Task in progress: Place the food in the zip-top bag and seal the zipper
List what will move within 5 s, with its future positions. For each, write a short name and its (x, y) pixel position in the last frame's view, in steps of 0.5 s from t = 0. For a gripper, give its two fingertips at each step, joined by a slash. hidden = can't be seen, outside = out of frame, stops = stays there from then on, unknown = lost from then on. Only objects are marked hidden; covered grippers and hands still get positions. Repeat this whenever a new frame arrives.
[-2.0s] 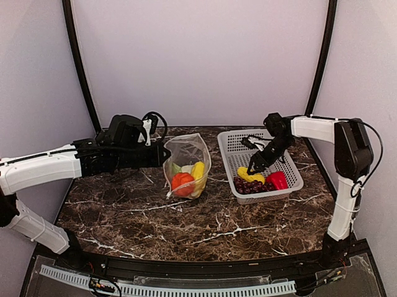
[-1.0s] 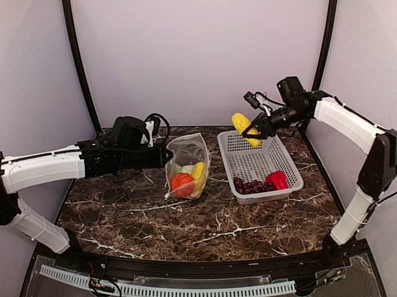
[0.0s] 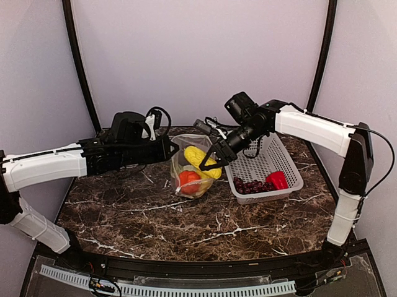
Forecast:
yellow corn cob: (202, 163) (203, 152) (191, 159) (192, 161) (193, 164) stops
bunch of purple grapes: (253, 186) (253, 186) (253, 186) (253, 186) (253, 186) (253, 186) (253, 186) (253, 186) (253, 186) (254, 184) (256, 174)
robot's right gripper: (201, 169)/(203, 165) (198, 157)/(204, 155) (193, 151)/(203, 145) (213, 162)/(219, 155) (209, 143)/(209, 143) (226, 134)/(233, 127) (254, 167)/(255, 158) (254, 184)/(254, 174) (253, 192)/(253, 184) (253, 184)/(253, 183) (256, 169)/(257, 168)

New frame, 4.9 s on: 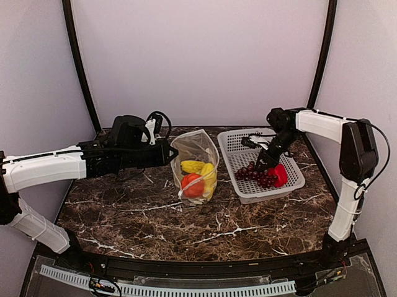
bunch of purple grapes: (256, 175) (256, 163) (253, 132) (232, 150) (217, 151) (207, 150) (200, 155) (200, 161) (200, 164) (200, 165) (196, 169)
orange tomato: (192, 185) (192, 185) (192, 185) (194, 185) (196, 186) (196, 186) (197, 186) (198, 186) (199, 186) (199, 187) (201, 188)
robot's left gripper: (177, 153)/(177, 153) (177, 152)/(177, 152) (179, 154)/(179, 154) (182, 153)/(183, 153) (185, 153)/(185, 153) (185, 153)/(186, 153) (184, 153)/(185, 153) (181, 154)/(182, 153) (179, 153)/(180, 152) (180, 154)/(181, 154) (179, 155)/(183, 154)
robot's right gripper: (256, 170)/(257, 169) (255, 155)/(256, 154) (256, 122)/(256, 122) (235, 136)/(235, 135) (215, 143)/(215, 142) (202, 139)/(203, 137) (196, 149)/(196, 147) (193, 150)/(198, 137) (222, 129)/(228, 118) (262, 159)/(270, 152) (271, 173)/(280, 167)

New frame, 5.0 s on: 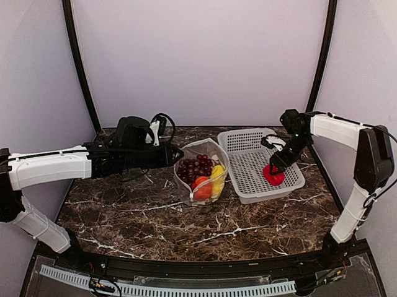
red bell pepper: (274, 174) (269, 162) (269, 163) (269, 163) (263, 140) (237, 128) (211, 140) (203, 146) (203, 160) (206, 163) (209, 161)
robot's left gripper: (179, 155)/(183, 154) (180, 154)/(181, 154) (181, 154)/(181, 154) (181, 154)/(181, 154) (181, 154)/(181, 154) (183, 153)/(183, 153) (183, 152)/(183, 152) (183, 152)/(183, 152) (182, 152)/(183, 152) (184, 148)/(184, 148) (188, 146)/(188, 146)
robot's right gripper: (271, 173)/(280, 167) (269, 173)/(279, 167) (263, 157)/(274, 149) (262, 161)/(272, 156) (259, 139)/(267, 135) (237, 121)/(237, 117) (213, 135)/(211, 128) (203, 146)/(204, 137) (200, 152)/(204, 136) (209, 139)/(214, 129) (217, 154)/(223, 146)

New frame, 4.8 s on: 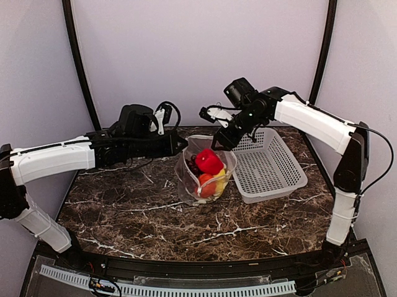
clear zip-top bag: (204, 168) (211, 167) (212, 168) (205, 173) (200, 180) (197, 187) (197, 187) (196, 185) (195, 183) (195, 178) (197, 171)
yellow corn cob: hidden hidden hidden (218, 166) (213, 169) (207, 173) (208, 174) (207, 173) (206, 173) (205, 170) (206, 164)
bunch of purple grapes: (198, 167) (203, 169) (204, 173) (197, 180) (192, 181) (188, 180) (188, 180) (187, 177) (187, 174) (188, 170) (189, 168)
red bell pepper: (209, 161) (210, 161) (208, 162) (198, 166) (188, 177) (178, 188) (179, 187) (179, 185) (178, 184) (176, 178) (178, 171)
orange tomato: (205, 186) (214, 184) (218, 184) (213, 187) (206, 194) (200, 200) (200, 200) (199, 198) (197, 197) (196, 190) (198, 182)
robot's left gripper: (187, 144)/(187, 144) (191, 147)/(191, 147) (188, 152)/(201, 152) (180, 174)/(194, 175) (186, 177)/(197, 177) (182, 164)/(194, 164) (188, 158)/(199, 158) (189, 154)/(199, 152) (188, 153)/(197, 150) (184, 147)/(197, 145) (181, 185)/(192, 187)
robot's right gripper: (214, 148)/(220, 140) (225, 150)/(225, 149) (226, 139)/(226, 139) (223, 140)/(226, 139) (222, 144)/(226, 140) (204, 165)/(205, 156) (202, 179)/(205, 169) (194, 178)/(202, 167) (197, 175)/(199, 171) (204, 159)/(204, 159) (206, 151)/(206, 151)

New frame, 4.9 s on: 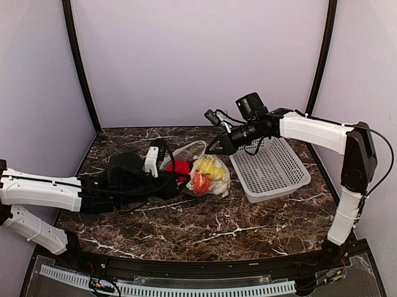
clear zip-top bag: (197, 171) (198, 170) (198, 168) (199, 175) (199, 178) (197, 179) (194, 178) (190, 177) (187, 178) (184, 177) (182, 176)
red bell pepper: (178, 171) (178, 169) (177, 165) (189, 168) (191, 168) (188, 168) (187, 168) (184, 169) (183, 169) stops
orange tomato: (198, 182) (197, 181) (196, 178) (197, 184) (196, 188) (194, 188) (188, 184) (182, 185) (179, 186) (176, 185) (172, 183)
robot's left gripper: (178, 174)/(189, 176) (187, 187)/(196, 187) (186, 180)/(188, 180) (192, 160)/(193, 162) (189, 175)/(191, 177) (187, 176)/(189, 177) (176, 165)/(178, 166) (169, 169)/(171, 171) (163, 169)/(164, 171) (160, 162)/(161, 163) (160, 160)/(161, 162)
robot's right gripper: (206, 151)/(206, 151) (205, 151)/(205, 151) (205, 150)/(206, 150) (225, 129)/(226, 125) (217, 133)/(221, 127) (201, 146)/(206, 140) (211, 140)/(212, 139) (219, 131)/(223, 125) (216, 150)/(214, 137) (207, 159)/(204, 148) (211, 168)/(205, 152)

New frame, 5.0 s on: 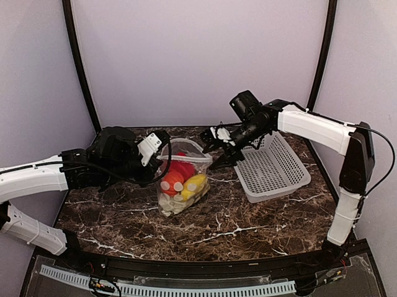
clear zip-top bag: (182, 176) (193, 176) (196, 180) (195, 184) stops
red bell pepper: (181, 168) (189, 166) (193, 169) (193, 173) stops
orange tomato: (172, 183) (182, 182) (185, 185) (183, 188) (184, 189) (184, 189) (184, 187) (184, 187) (184, 189) stops
robot's left gripper: (160, 160)/(161, 162) (160, 160)/(162, 162) (168, 162)/(169, 164) (152, 169)/(169, 182) (162, 166)/(169, 172) (170, 167)/(174, 170) (173, 163)/(173, 164) (177, 165)/(177, 165) (176, 167)/(176, 167) (175, 167)/(175, 167) (173, 164)/(174, 166)
robot's right gripper: (210, 169)/(204, 154) (210, 158)/(210, 158) (217, 159)/(217, 159) (218, 161)/(218, 161) (219, 162)/(218, 161) (219, 164)/(219, 163) (220, 165)/(215, 151) (192, 149)/(189, 137) (179, 162)/(177, 151) (175, 163)/(173, 156) (174, 161)/(173, 159)

